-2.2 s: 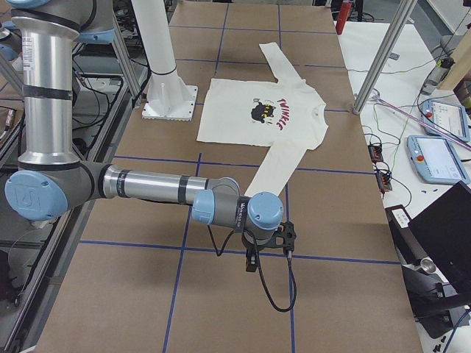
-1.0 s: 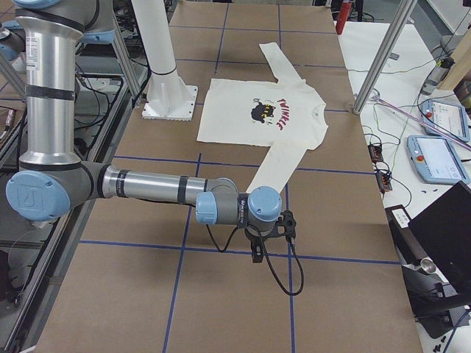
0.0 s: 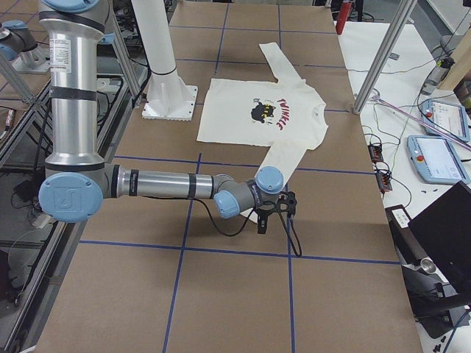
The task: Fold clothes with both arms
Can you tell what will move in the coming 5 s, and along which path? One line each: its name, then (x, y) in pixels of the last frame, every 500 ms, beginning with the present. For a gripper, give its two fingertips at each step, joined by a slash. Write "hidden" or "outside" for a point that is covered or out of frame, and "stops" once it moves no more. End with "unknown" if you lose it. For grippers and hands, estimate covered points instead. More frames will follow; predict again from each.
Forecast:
robot's left gripper: outside outside outside outside outside outside outside outside outside/(267, 0) (272, 17)/(270, 21) (273, 33)/(272, 38)
robot's right gripper: (262, 208)/(261, 229) (267, 208)/(266, 226) (260, 211)/(259, 228) (255, 219)/(255, 224) (258, 207)/(258, 207) (276, 146)/(276, 146) (285, 84)/(285, 84) (277, 66)/(277, 66) (273, 68)/(272, 71) (276, 60)/(272, 73) (280, 79)/(275, 95)

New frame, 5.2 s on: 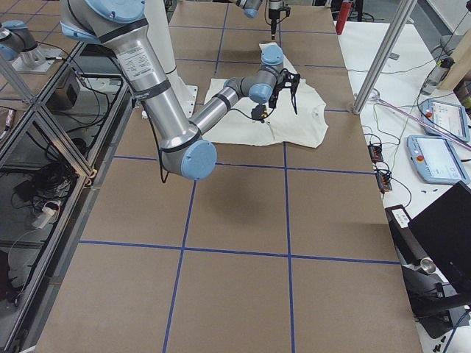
robot's left gripper: (273, 36)/(272, 41) (272, 42)/(272, 46) (272, 45)/(271, 46) (273, 45)/(273, 45) (275, 42)/(275, 45) (274, 43)/(274, 47) (273, 45)/(272, 48) (272, 48)/(272, 48) (271, 48)/(271, 48) (273, 56)/(273, 56) (281, 80)/(281, 80)
robot's right gripper: (279, 91)/(274, 108) (276, 104)/(272, 121) (275, 105)/(271, 122) (275, 106)/(271, 123) (275, 106)/(271, 123) (274, 107)/(270, 124) (274, 107)/(270, 124) (274, 107)/(269, 124) (274, 108)/(269, 125) (277, 120)/(273, 138) (277, 137)/(274, 157)

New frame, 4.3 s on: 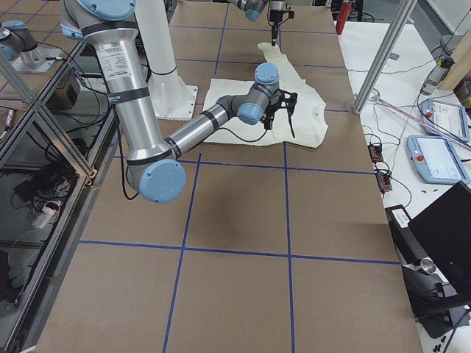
robot's left gripper: (273, 48)/(273, 48) (276, 68)/(276, 68) (277, 97)/(277, 97) (269, 121)/(269, 121) (266, 124)/(268, 125) (262, 97)/(268, 98) (259, 59)/(261, 60) (260, 55)/(261, 56) stops
robot's right gripper: (275, 111)/(271, 129) (277, 131)/(274, 151) (276, 138)/(273, 159) (274, 140)/(272, 161) (273, 139)/(270, 160) (259, 123)/(254, 143) (236, 112)/(227, 127) (213, 122)/(203, 135) (205, 130)/(195, 142) (202, 136)/(198, 141) (200, 140)/(200, 140)

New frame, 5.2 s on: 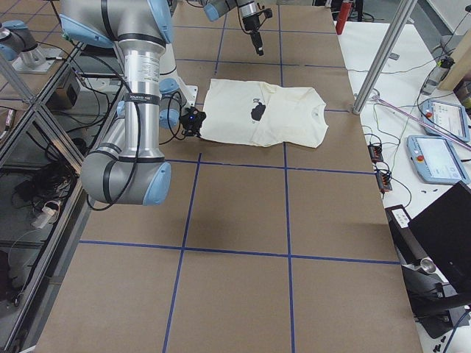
robot's left gripper: (259, 55)/(261, 57) (234, 68)/(237, 72) (216, 75)/(219, 80) (211, 78)/(214, 82) (211, 79)/(213, 83) (211, 80)/(212, 82) (210, 79)/(210, 79) (205, 70)/(206, 71) (200, 66)/(200, 66) (214, 61)/(214, 61) (248, 63)/(248, 63)
robot's right gripper: (200, 137)/(200, 137) (199, 133)/(199, 133) (199, 134)/(199, 134) (198, 134)/(198, 134) (198, 134)/(198, 134) (198, 133)/(198, 134) (198, 132)/(198, 133) (194, 130)/(193, 130) (193, 125)/(192, 126) (210, 113)/(210, 113) (247, 116)/(247, 116)

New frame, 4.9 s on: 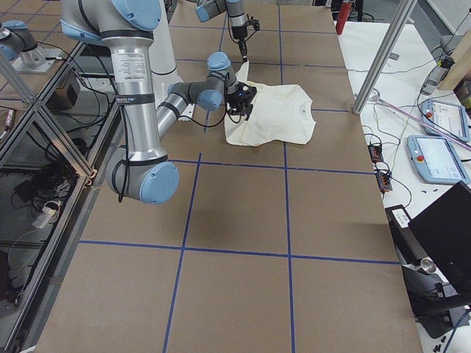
cream long-sleeve shirt: (267, 111) (274, 111) (280, 112) stops
robot's left gripper: (245, 63)/(245, 63) (272, 65)/(272, 65) (284, 73)/(284, 73) (288, 72)/(288, 72) (291, 74)/(291, 74) (292, 75)/(292, 76) (293, 73)/(294, 75) (292, 70)/(295, 73) stops
robot's right gripper: (243, 115)/(243, 115) (282, 126)/(282, 126) (298, 134)/(297, 134) (301, 140)/(301, 140) (301, 143)/(301, 144) (301, 142)/(301, 142) (300, 133)/(297, 138) (278, 130)/(272, 140) (265, 137)/(256, 148) (258, 137)/(249, 148) (253, 139)/(247, 147)

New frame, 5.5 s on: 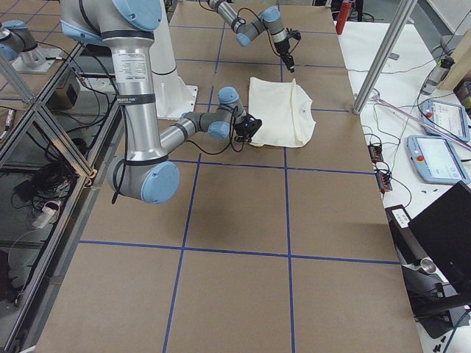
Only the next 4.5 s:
cream long-sleeve shirt: (280, 113) (264, 121) (247, 128) (223, 133) (216, 134) (216, 134) (216, 134) (226, 130) (252, 119) (265, 114)
robot's left gripper: (289, 71)/(292, 73) (289, 70)/(292, 72) (286, 67)/(289, 68) (271, 69)/(274, 69) (246, 77)/(250, 78) (230, 91)/(234, 93) (230, 95)/(233, 98) (240, 96)/(241, 96) (272, 85)/(272, 86) (308, 89)/(309, 89)
robot's right gripper: (250, 141)/(250, 142) (245, 138)/(245, 139) (198, 130)/(197, 131) (163, 121)/(159, 125) (200, 118)/(188, 131) (242, 121)/(232, 135) (252, 123)/(242, 138) (253, 127)/(243, 141) (253, 125)/(243, 140) (253, 122)/(243, 137)

